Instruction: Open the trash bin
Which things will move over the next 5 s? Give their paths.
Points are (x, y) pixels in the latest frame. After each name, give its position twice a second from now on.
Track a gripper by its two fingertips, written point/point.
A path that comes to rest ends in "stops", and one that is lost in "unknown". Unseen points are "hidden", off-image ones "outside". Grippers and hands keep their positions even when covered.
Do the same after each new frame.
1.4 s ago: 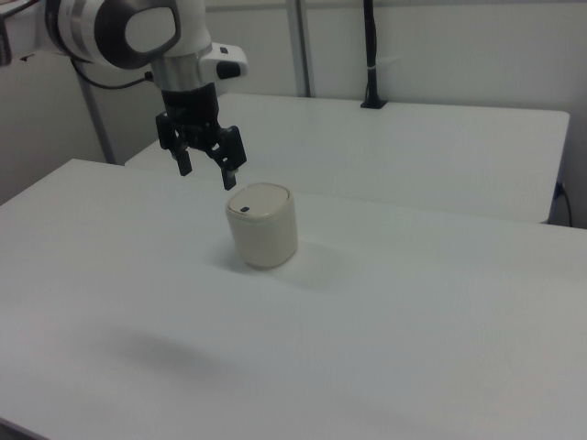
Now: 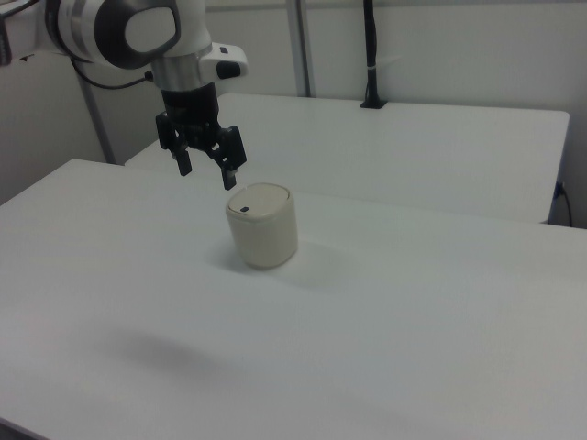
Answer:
gripper: (230, 186)/(190, 173) (232, 186)/(192, 174) (228, 189)/(187, 177) (228, 188)/(187, 176) (235, 189)/(195, 177) (230, 195)/(192, 186) (231, 171)/(220, 168) (240, 169)/(234, 168) (241, 182)/(237, 181) (250, 200)/(248, 199) (252, 204)/(250, 203)

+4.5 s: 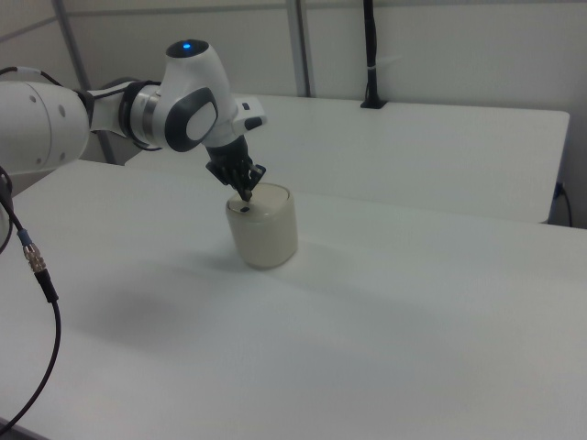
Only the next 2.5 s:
cream trash bin lid: (260, 200) (260, 197) (261, 193) (263, 184) (264, 175) (265, 170)
gripper: (249, 198)/(247, 198) (252, 203)/(250, 203) (248, 196)/(243, 195) (234, 190)/(202, 184) (235, 174)/(194, 165) (236, 179)/(195, 170)

